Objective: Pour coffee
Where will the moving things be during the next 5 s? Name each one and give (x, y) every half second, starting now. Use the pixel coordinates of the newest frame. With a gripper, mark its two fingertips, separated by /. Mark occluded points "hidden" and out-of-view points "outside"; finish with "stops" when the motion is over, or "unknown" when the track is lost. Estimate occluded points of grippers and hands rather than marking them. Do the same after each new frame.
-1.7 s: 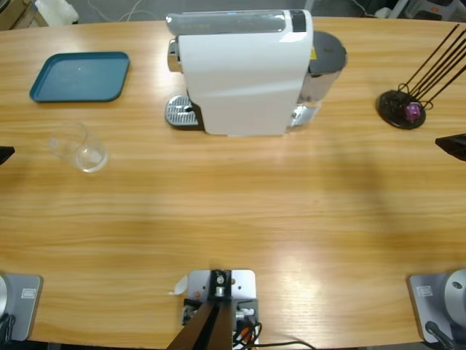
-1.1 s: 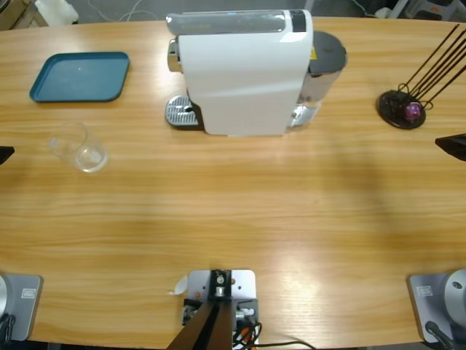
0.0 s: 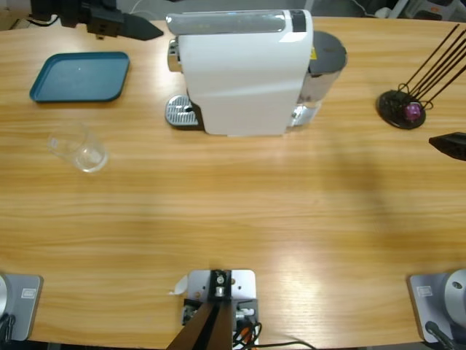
silver coffee machine lever: (226, 23) (226, 23) (226, 23) (226, 22) (240, 16) (276, 2) (278, 2) stops
robot's left gripper: (146, 23)/outside (160, 22)/outside (164, 12)/(173, 2) (162, 10)/(162, 10) (164, 8)/(164, 8) outside outside (77, 60)/(95, 126) (70, 66)/(87, 130) (67, 50)/(85, 114) (73, 57)/(91, 120)
robot's right gripper: (453, 145)/outside (454, 144)/outside (454, 144)/outside (454, 144)/outside (455, 144)/outside (456, 143)/outside outside (419, 113)/(450, 118) (405, 119)/(427, 123) (409, 121)/(426, 124) (416, 119)/(419, 120)

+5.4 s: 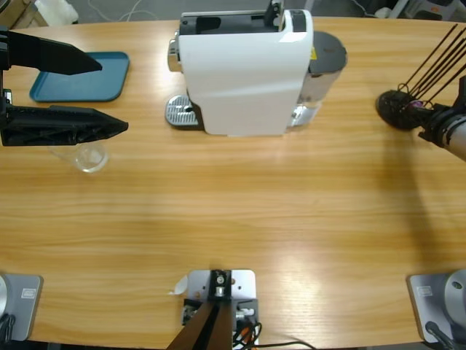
purple coffee capsule: (414, 110) (418, 104) (432, 87) hidden hidden (254, 9) (190, 6) (197, 5) (199, 17) hidden hidden
robot's left gripper: (73, 57)/(91, 120) (75, 62)/(93, 125) (78, 69)/(95, 132) (82, 75)/(100, 138) (87, 87)/(105, 151) (39, 75)/(56, 139) (23, 70)/(41, 130) (27, 81)/(46, 141) (24, 85)/(43, 144) (19, 84)/(38, 143) (18, 79)/(37, 137)
robot's right gripper: (418, 121)/(418, 121) (420, 118)/(420, 118) (444, 92)/(444, 92) outside (410, 45)/(410, 45) outside outside (219, 2)/(219, 2) (216, 23)/(219, 13) (215, 30)/outside (226, 24)/(226, 24)

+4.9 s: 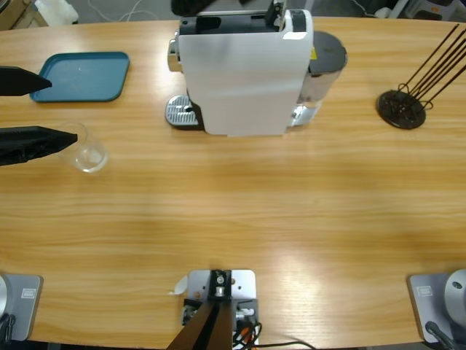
silver coffee machine lever: (282, 1) (282, 1) (278, 1) (275, 1) (266, 1) (253, 1) (228, 9) (225, 13) (224, 17) (225, 19) (225, 21)
robot's left gripper: (19, 79)/(37, 137) (16, 78)/(35, 136) (21, 93)/(39, 151) (22, 94)/(40, 151) (24, 100)/(42, 156) (26, 105)/(45, 161) (21, 99)/(43, 152) (18, 97)/(41, 146) (17, 95)/(41, 144) (13, 92)/(39, 138) (2, 104)/(39, 142)
robot's right gripper: outside outside outside outside outside outside (196, 1)/(196, 1) (200, 8)/(200, 8) (199, 28)/(199, 28) (174, 35)/(226, 13) (245, 51)/(298, 14)

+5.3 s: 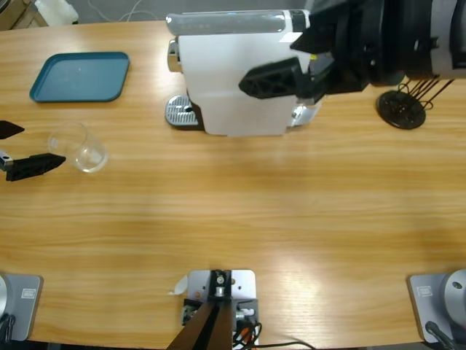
clear glass cup: (79, 148) (79, 148) (78, 148) (80, 145) (104, 124) (141, 94) (160, 95) (170, 96) stops
robot's left gripper: (5, 128)/(45, 161) (17, 131)/(59, 156) (40, 126)/(77, 145) (53, 131)/(77, 142) (85, 95)/(97, 108) (125, 83)/(125, 83) (157, 83)/(157, 83) (168, 80)/(168, 80) (171, 81)/(171, 81) (165, 62)/(178, 100) (165, 73)/(177, 110)
robot's right gripper: (261, 83)/(309, 47) (262, 103)/(307, 70) (261, 111)/(306, 77) (262, 115)/(306, 81) (265, 124)/(308, 91) (287, 127)/(329, 92) (301, 128)/(342, 94) (303, 130)/(344, 97) stops

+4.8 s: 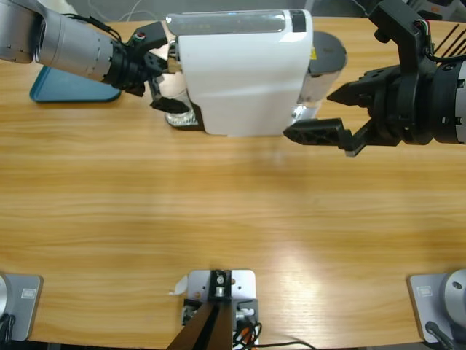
robot's left gripper: (167, 68)/(179, 106) (150, 55)/(167, 92) (112, 58)/(135, 103) (33, 82)/(69, 114) (22, 115)/(58, 143) (24, 116)/(59, 144) (23, 117)/(59, 145) (23, 117)/(60, 144) (23, 117)/(60, 144) (21, 115)/(57, 143) (19, 115)/(54, 143)
robot's right gripper: (304, 134)/(344, 100) (304, 134)/(344, 100) (311, 114)/(339, 92) outside outside (310, 0)/(310, 0) (308, 5)/(308, 5) (306, 12)/(306, 12) (304, 17)/(316, 15) (346, 5)/outside (343, 145)/(374, 110)

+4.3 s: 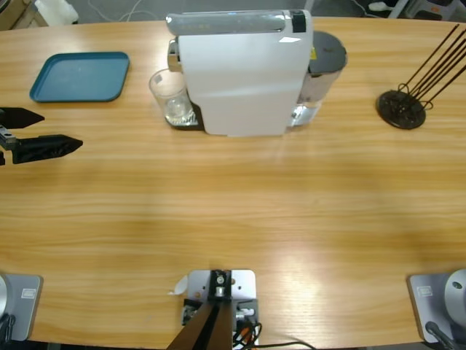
robot's left gripper: (23, 117)/(59, 144) (18, 114)/(54, 143) (27, 120)/(55, 160) (35, 122)/(57, 172) (33, 118)/(55, 170) (34, 106)/(57, 160) (37, 113)/(60, 165) (38, 107)/(61, 159) (35, 91)/(60, 141) (34, 86)/(60, 134) (38, 96)/(62, 140)
robot's right gripper: outside (343, 99)/(378, 68) (355, 157)/(383, 118) (356, 159)/(384, 117) (362, 158)/(390, 115) (362, 157)/(391, 113) (368, 145)/(403, 105) (371, 133)/(408, 91) (374, 136)/(411, 92) (370, 152)/(405, 104) (371, 150)/(408, 102)

